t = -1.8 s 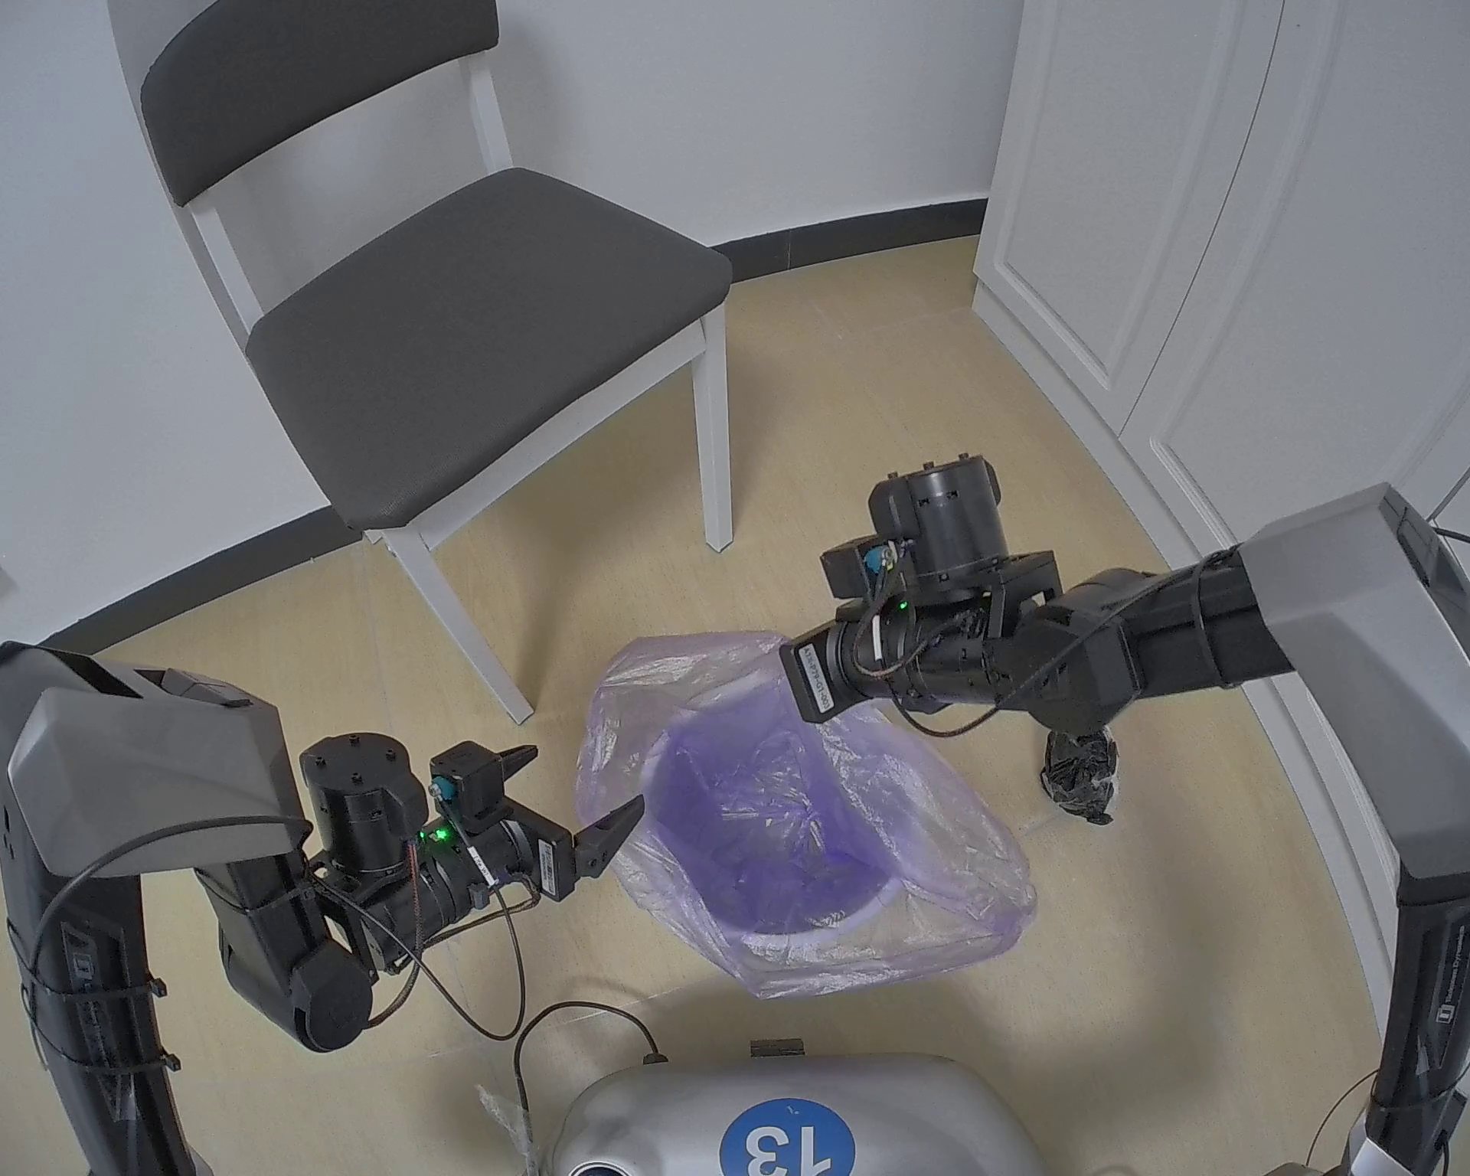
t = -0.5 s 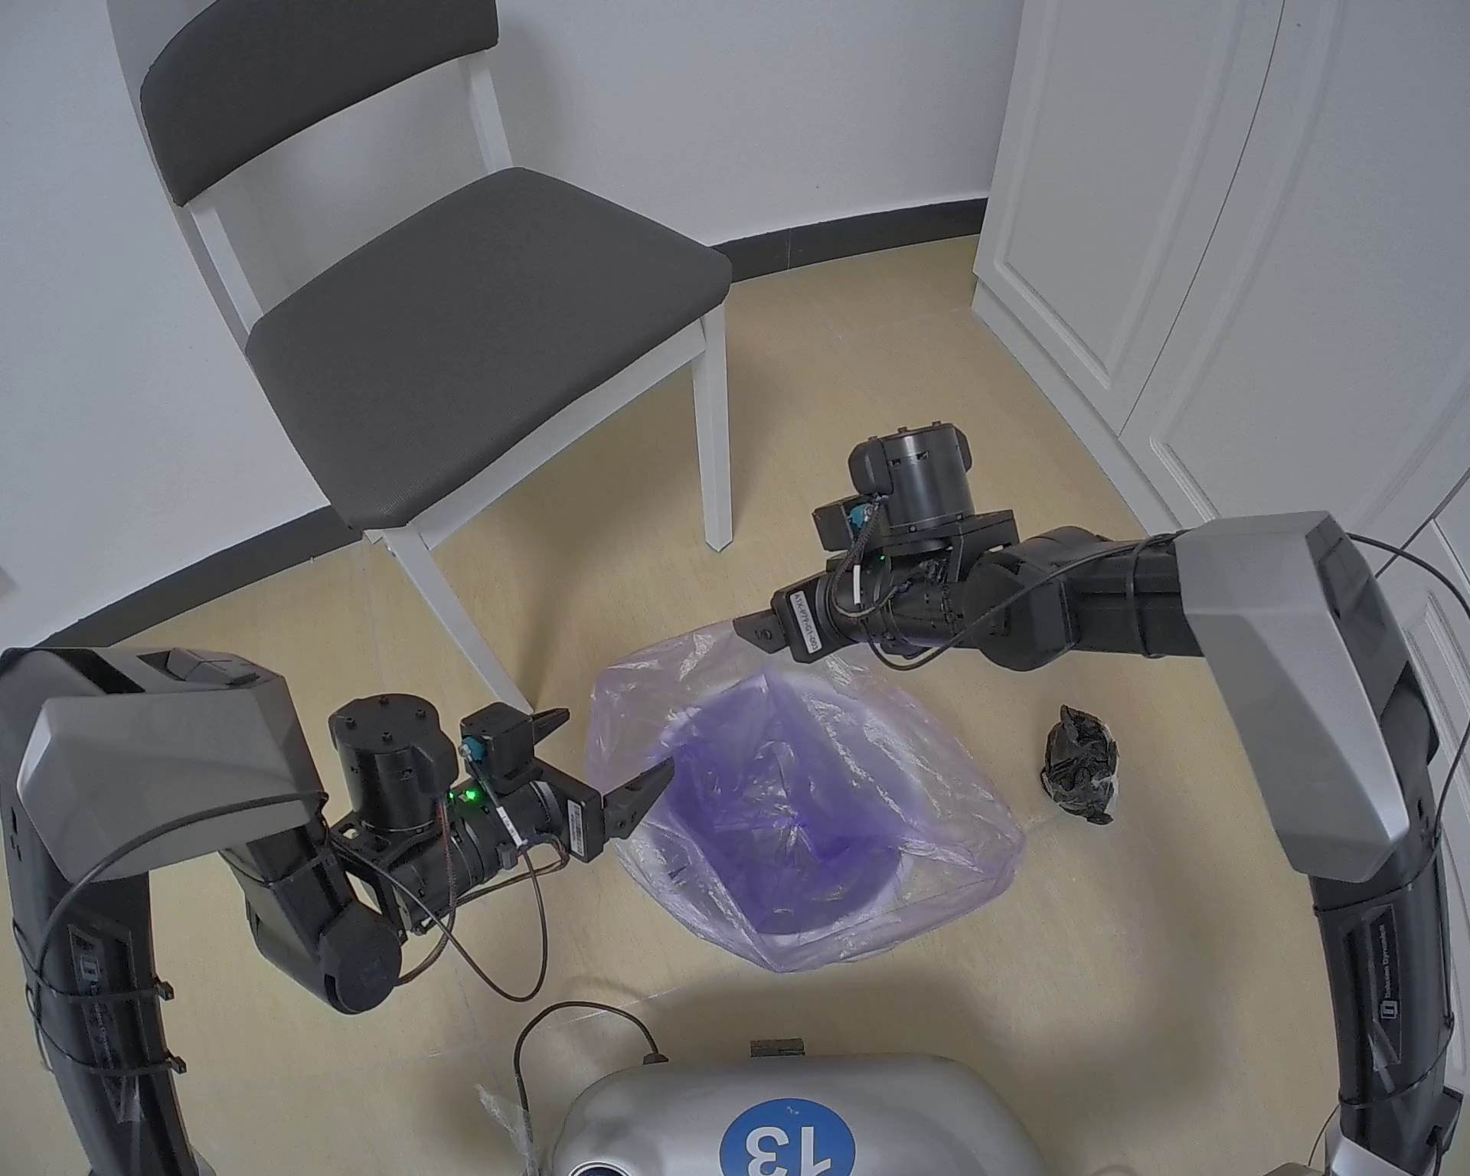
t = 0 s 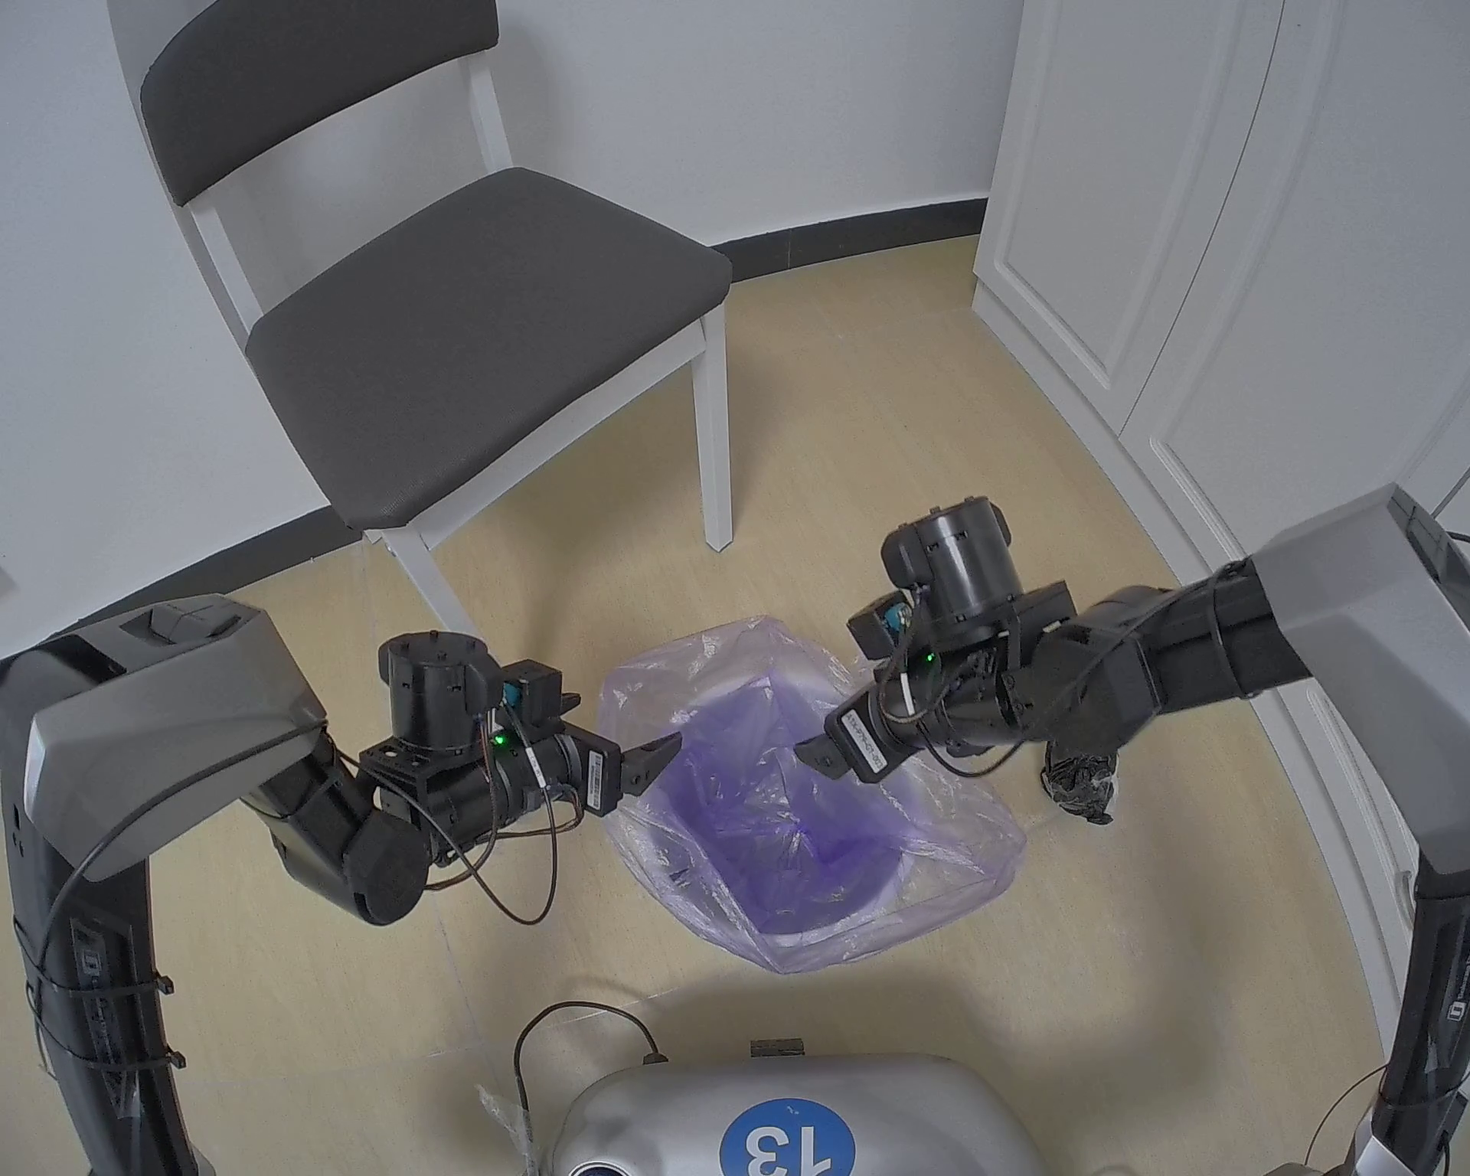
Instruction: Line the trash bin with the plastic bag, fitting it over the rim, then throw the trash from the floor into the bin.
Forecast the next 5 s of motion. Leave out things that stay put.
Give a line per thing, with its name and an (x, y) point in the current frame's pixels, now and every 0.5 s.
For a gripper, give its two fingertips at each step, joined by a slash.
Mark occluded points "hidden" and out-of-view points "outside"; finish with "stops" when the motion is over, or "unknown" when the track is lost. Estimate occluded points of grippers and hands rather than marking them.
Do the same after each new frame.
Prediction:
robot's left gripper: (580, 699)/(676, 739) (575, 657)/(666, 694) (579, 649)/(669, 684) (561, 654)/(651, 691) (560, 645)/(650, 682) (554, 652)/(642, 687) (552, 667)/(638, 699) (533, 673)/(625, 705) (538, 754)/(628, 793) (541, 785)/(624, 824) (548, 769)/(628, 802)
robot's right gripper: (805, 750)/(901, 678) (850, 755)/(941, 681) (842, 770)/(932, 697) (884, 738)/(972, 676) (899, 690)/(986, 636) (890, 678)/(973, 629) (887, 697)/(968, 649) (915, 695)/(999, 642) (955, 806)/(1035, 740) (956, 846)/(1033, 780) (935, 810)/(1009, 752)

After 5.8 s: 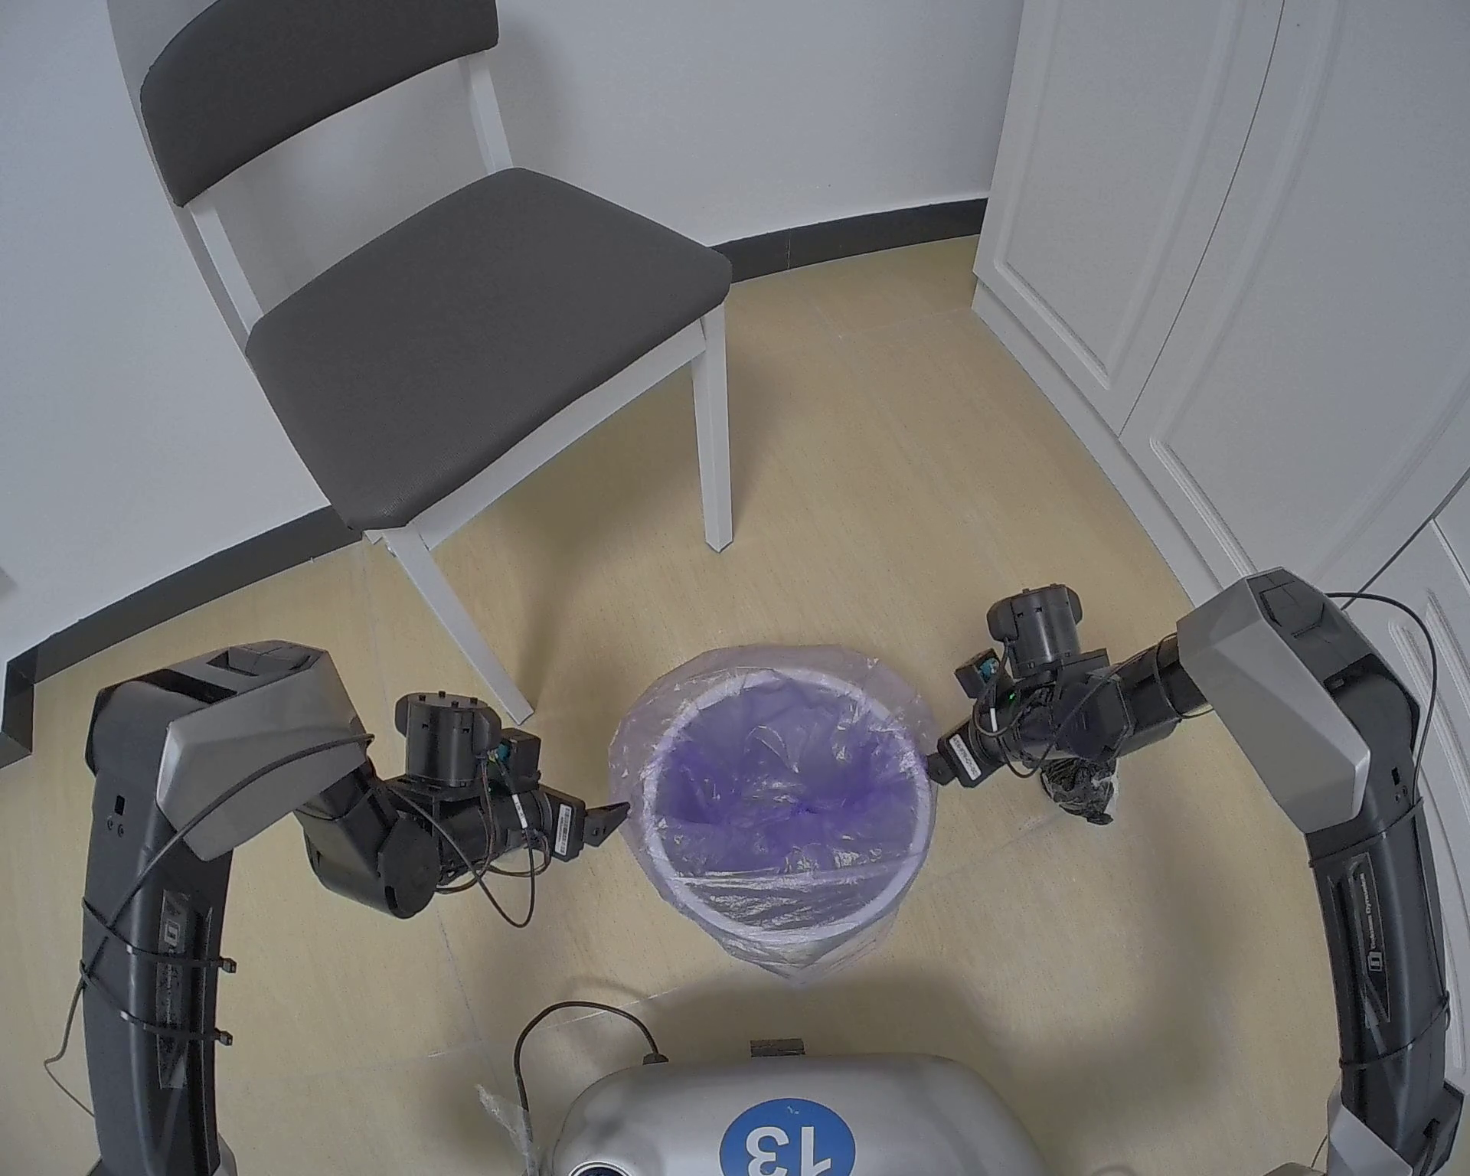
purple plastic bag: (774, 804) (781, 810) (788, 815) (788, 815) (788, 815) (788, 814) (789, 812) (790, 809) (797, 797) stops
round white trash bin: (786, 806) (787, 807) (788, 808) (788, 808) (788, 808) (787, 807) (787, 802) (786, 797) (792, 786) (806, 781) (813, 786)
robot's left gripper: (542, 786)/(626, 821) (527, 821)/(614, 866) (443, 768)/(533, 805) (311, 716)/(401, 733) (299, 715)/(390, 732) (297, 719)/(387, 736) (296, 725)/(388, 742) (295, 727)/(386, 743) (286, 729)/(377, 744) (290, 739)/(381, 754) (305, 738)/(397, 756)
robot's right gripper: (923, 773)/(996, 720) (990, 830)/(1064, 766) (914, 819)/(994, 729) (762, 927)/(835, 829) (761, 925)/(830, 840) (799, 900)/(802, 896) (799, 958)/(801, 953) (812, 948)/(814, 943) (861, 879)/(864, 875) (870, 900)/(872, 896) (851, 934)/(854, 930)

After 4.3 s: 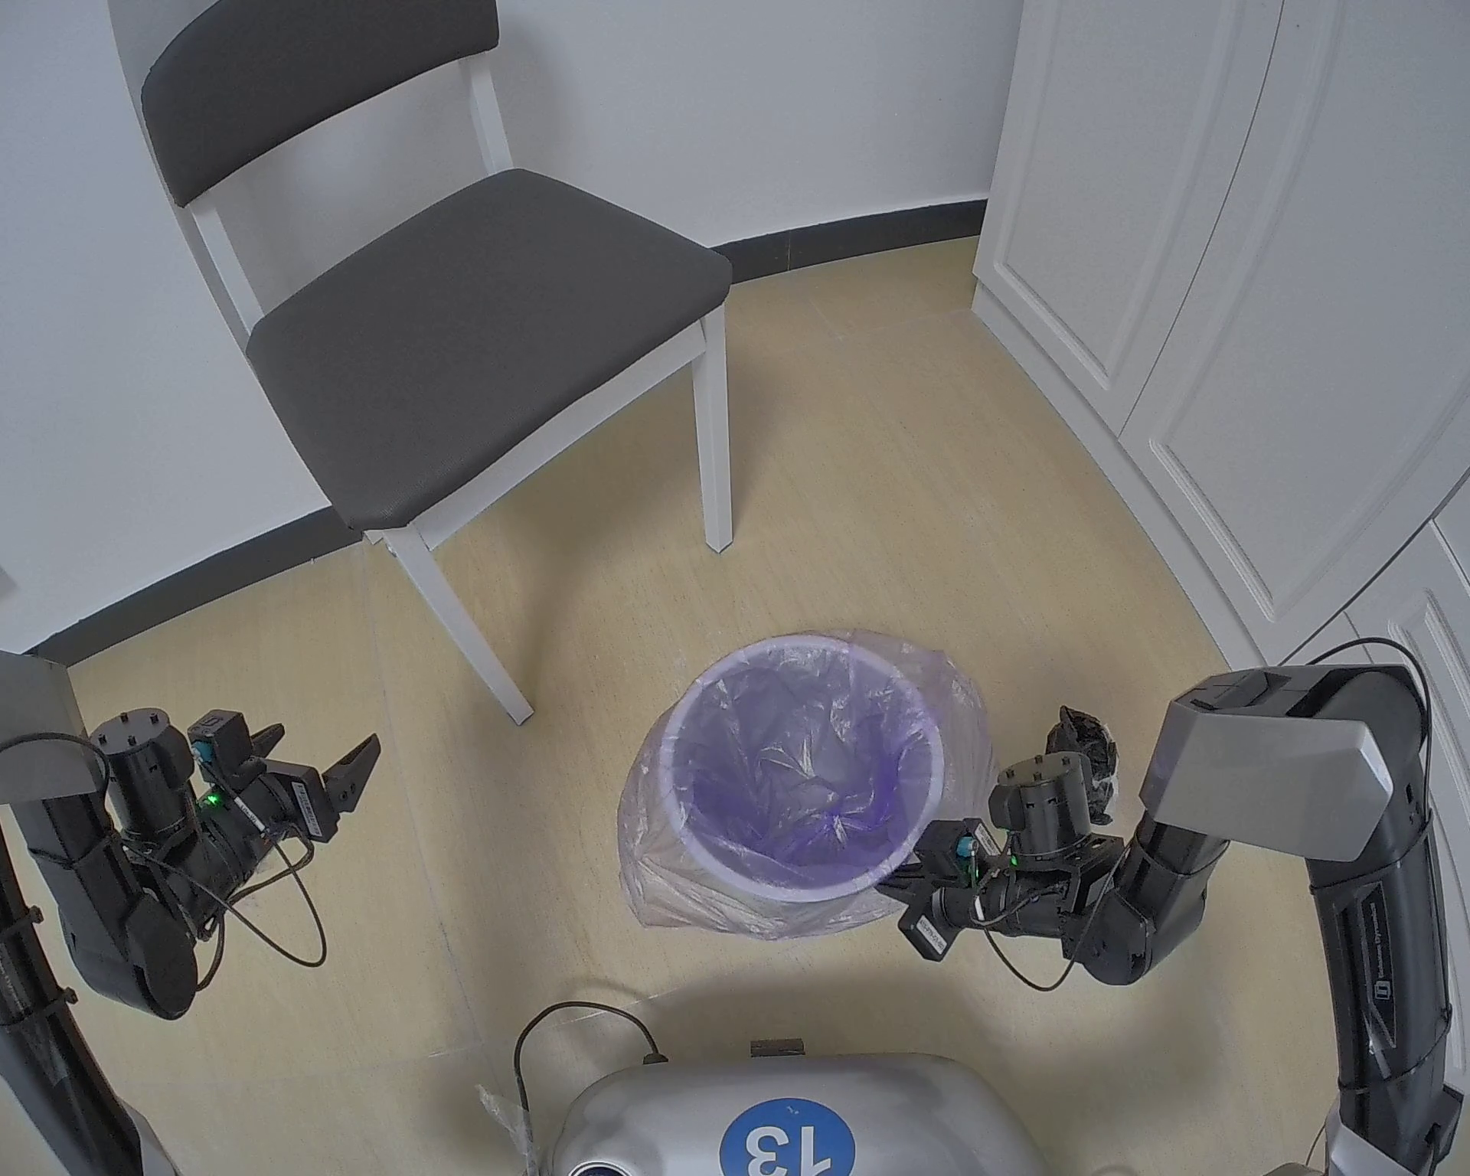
purple plastic bag: (804, 786) (808, 799) (808, 799) (808, 799) (808, 799) (808, 799) (827, 802) (817, 806) (807, 811) (797, 815) (785, 824)
round white trash bin: (799, 776) (813, 786) (813, 786) (813, 786) (813, 786) (813, 786) (843, 788) (834, 792) (825, 795) (815, 799) (804, 806)
robot's left gripper: (287, 735)/(378, 750) (296, 739)/(387, 755) (306, 734)/(399, 753) (300, 731)/(393, 749) (285, 708)/(380, 725) (284, 692)/(380, 708) (295, 674)/(395, 689) (291, 688)/(390, 700) (294, 695)/(395, 710) (321, 705)/(429, 726) (355, 734)/(465, 759)
robot's right gripper: (874, 886)/(877, 882) (859, 928)/(862, 924) (848, 940)/(855, 928) (840, 1000)/(890, 901) (921, 901)/(979, 809) (951, 765)/(1014, 699) (952, 752)/(1015, 698) (971, 717)/(1034, 663) (971, 702)/(1025, 644) (898, 749)/(947, 690) (888, 729)/(941, 672)

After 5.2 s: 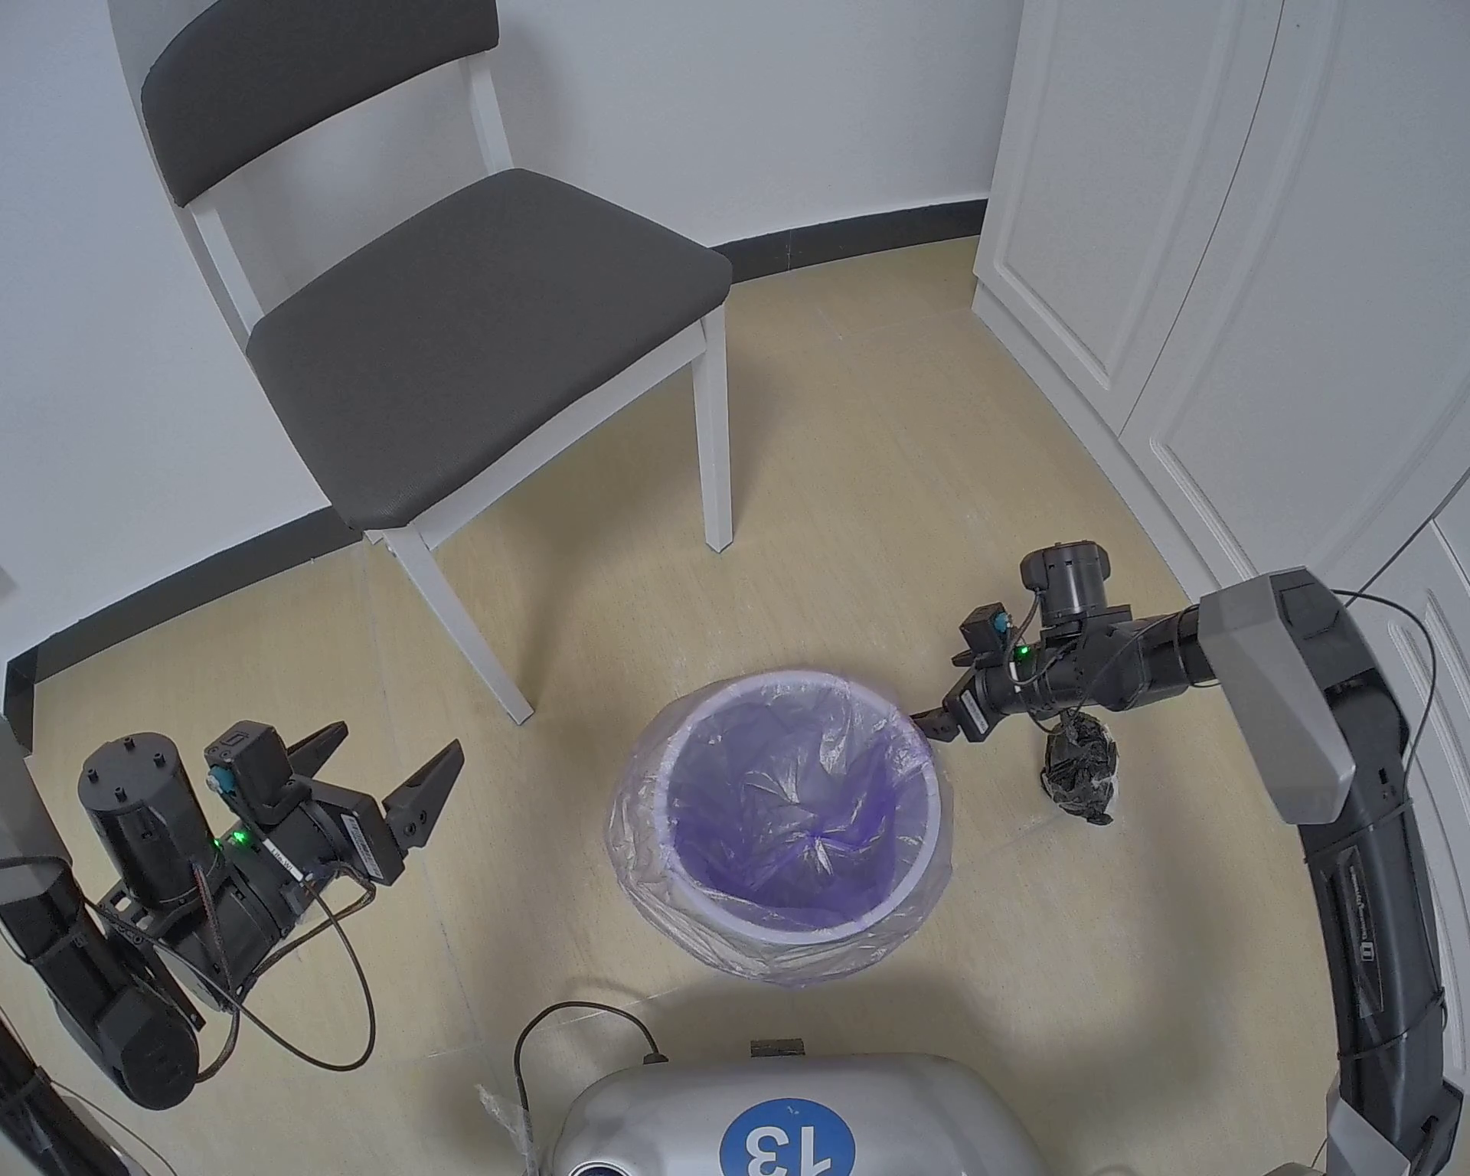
crumpled black and white trash: (1077, 765) (1077, 765) (1077, 765) (1077, 765) (1077, 765) (1077, 765) (1077, 765) (1077, 769) (1057, 781) (1047, 771) (1040, 766)
robot's left gripper: (347, 736)/(458, 761) (328, 754)/(440, 781) (328, 738)/(441, 770) (322, 727)/(435, 760) (328, 736)/(442, 768) (331, 737)/(445, 770) (334, 743)/(447, 773) (338, 780)/(455, 795) (299, 751)/(415, 747) (293, 751)/(411, 750) (286, 762)/(405, 764)
robot's right gripper: (910, 717)/(965, 660) (1004, 667)/(1072, 623) (1060, 652)/(1147, 629) (1042, 727)/(1127, 704) (1046, 758)/(1126, 740) (1035, 760)/(1114, 749) (1024, 750)/(1102, 741) (1024, 767)/(1099, 752) (1056, 765)/(1060, 764) (1061, 746)/(1065, 745) (1050, 757)/(1054, 756)

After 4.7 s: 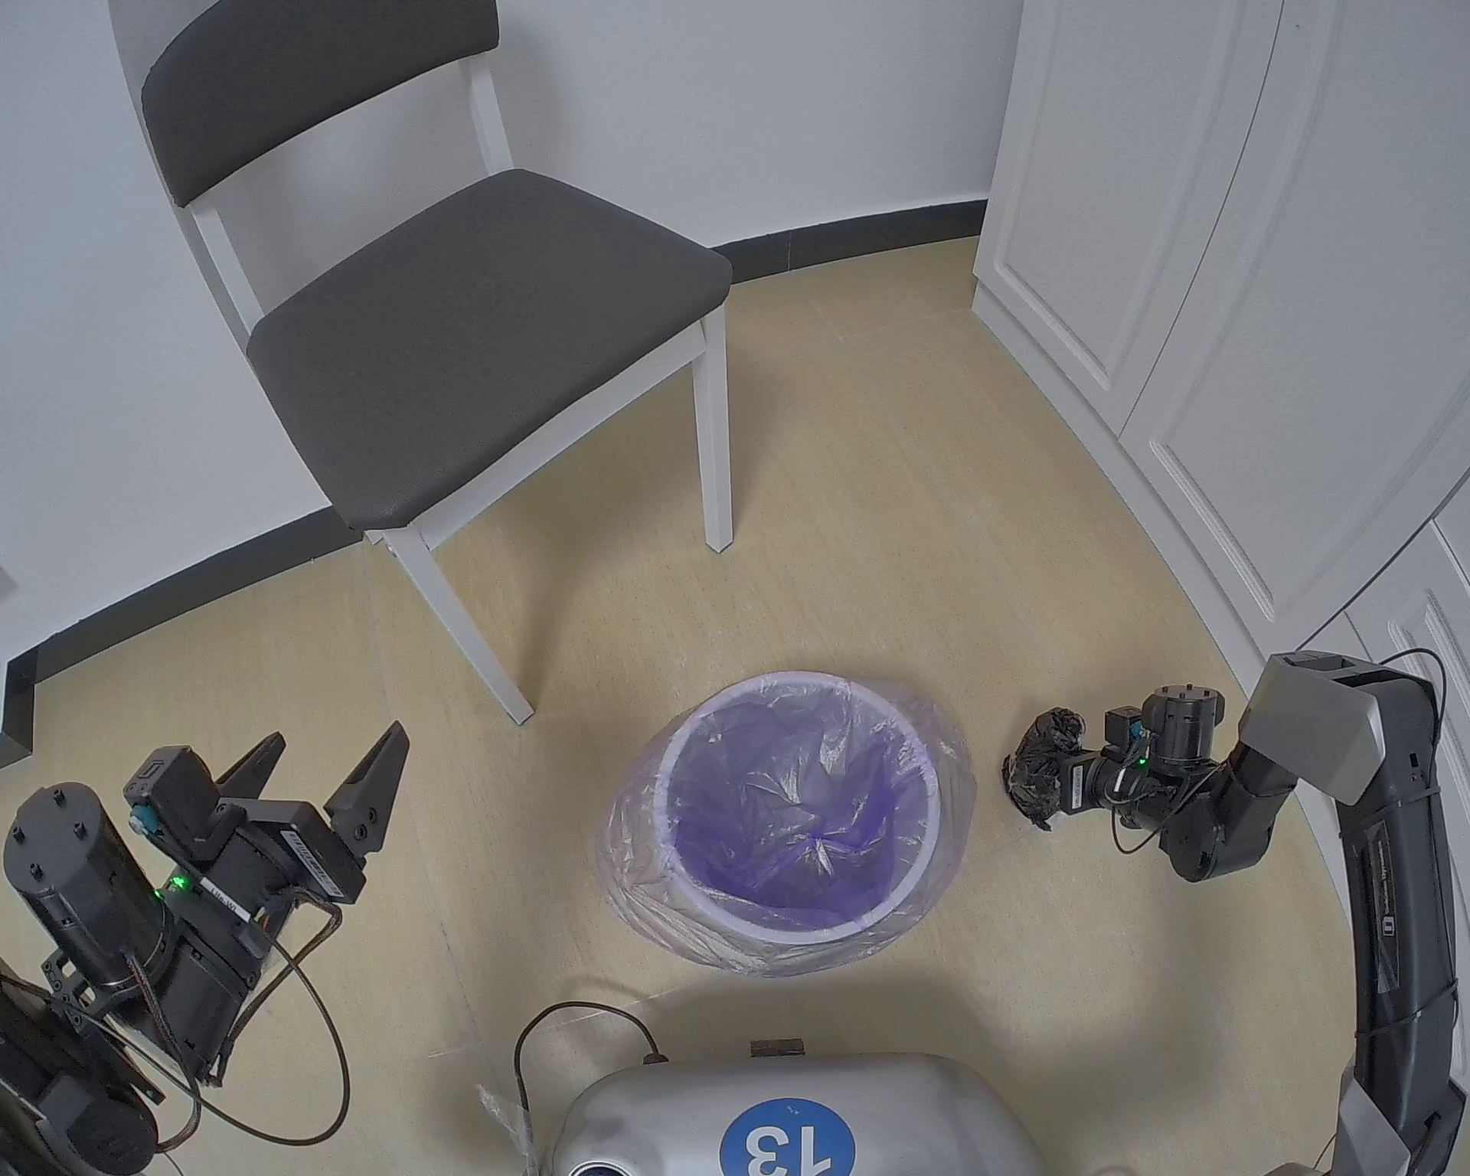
crumpled black and white trash: (1043, 767) (1038, 766) (1044, 729) (1066, 639) (1066, 514) (944, 492) (841, 664) (807, 760) (775, 790) (779, 805) (771, 835)
robot's left gripper: (285, 747)/(403, 745) (286, 759)/(405, 761) (292, 749)/(415, 758) (306, 740)/(435, 756) (308, 741)/(437, 759) (298, 737)/(426, 751) (268, 732)/(393, 732) (263, 735)/(392, 739) stops
robot's right gripper: (1059, 754)/(1063, 753) (1051, 756)/(1054, 755) (1060, 732)/(1063, 732) (1092, 611)/(1096, 610) (1085, 483)/(1089, 483) (958, 487)/(962, 486) (850, 666)/(855, 664) (823, 755)/(828, 753) (788, 781)/(793, 779) (798, 782)/(804, 781) (755, 795)/(844, 778)

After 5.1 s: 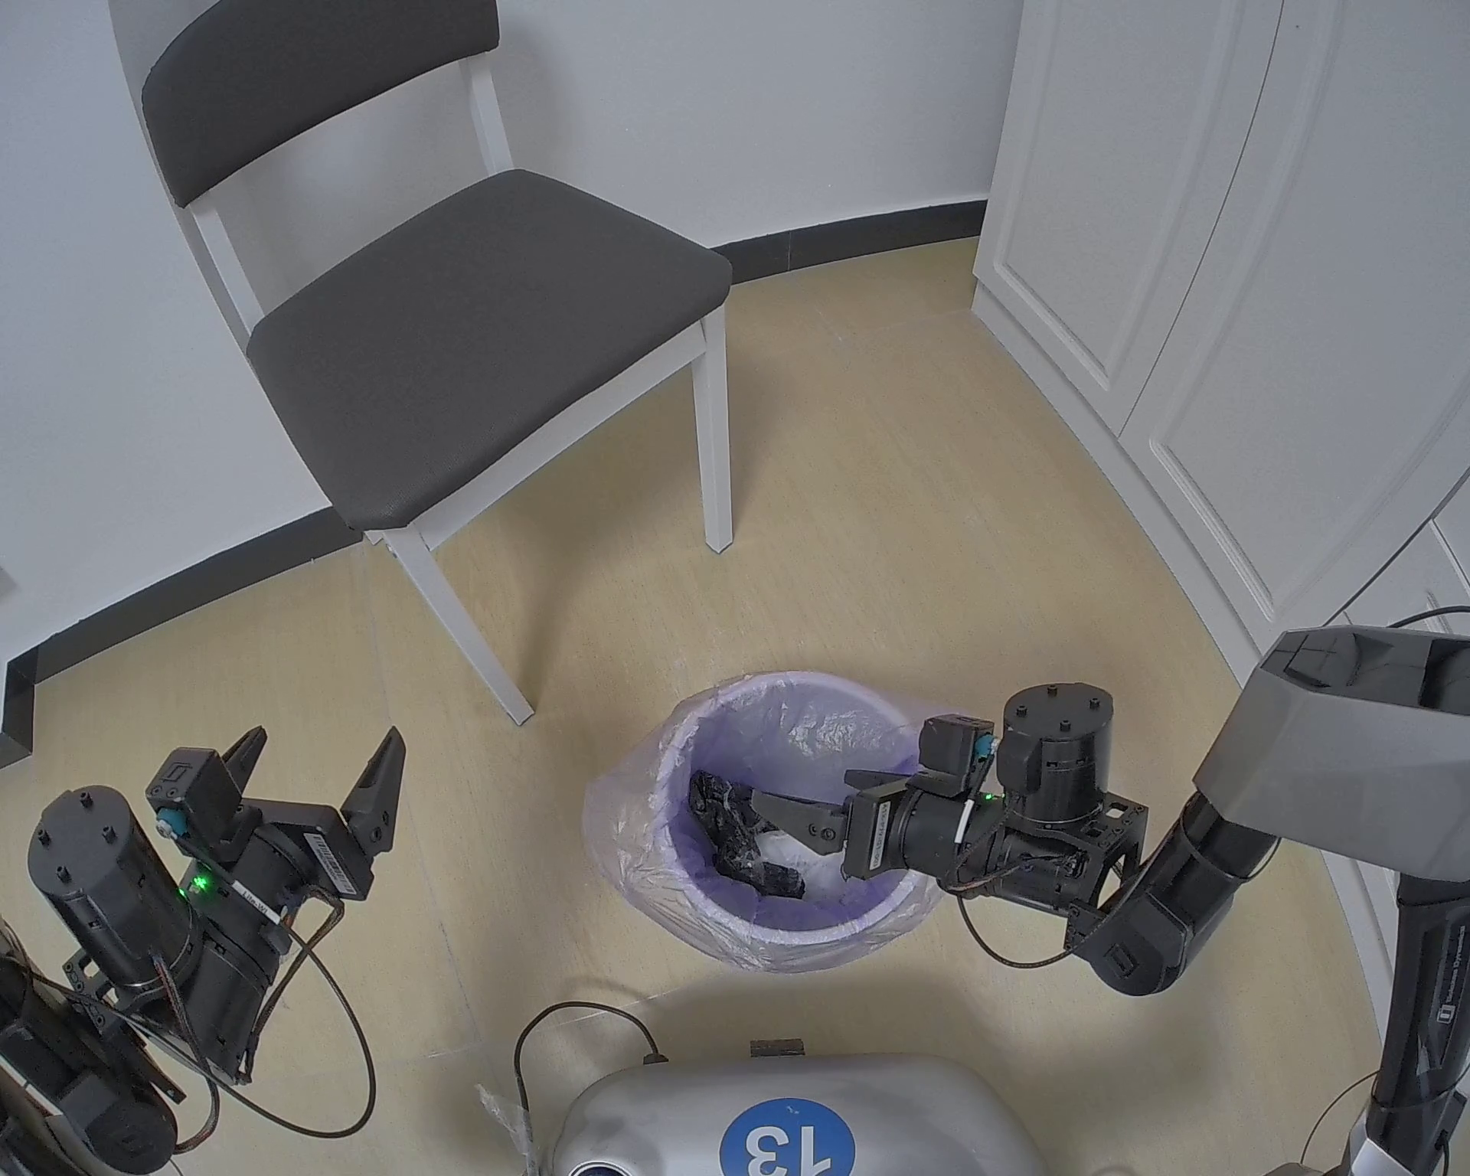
purple plastic bag: (788, 820) (788, 820) (788, 820) (788, 820) (788, 820) (788, 820) (787, 819) (786, 818) (822, 819) (870, 829) (881, 837)
round white trash bin: (797, 808) (797, 808) (797, 808) (797, 808) (797, 808) (797, 808) (797, 808) (797, 808) (842, 812) (893, 828) (904, 835)
crumpled black and white trash: (769, 841) (771, 841) (772, 841) (772, 841) (772, 841) (772, 841) (772, 841) (772, 841) (812, 845) (868, 864) (880, 872)
robot's left gripper: (269, 739)/(400, 747) (304, 757)/(436, 775) (315, 766)/(448, 785) (309, 763)/(440, 775) (291, 753)/(421, 758) (288, 758)/(417, 756) (294, 763)/(425, 762) (295, 764)/(425, 763) (305, 767)/(436, 769) (319, 771)/(453, 778) (338, 783)/(474, 795)
robot's right gripper: (761, 792)/(850, 775) (896, 784)/(985, 763) (939, 705)/(1003, 729) (957, 718)/(1005, 751) (954, 721)/(991, 756) (939, 753)/(975, 786) (949, 779)/(956, 784) (948, 768)/(950, 769) (965, 778)/(968, 778) (986, 742)/(989, 741) (998, 770)/(1001, 768)

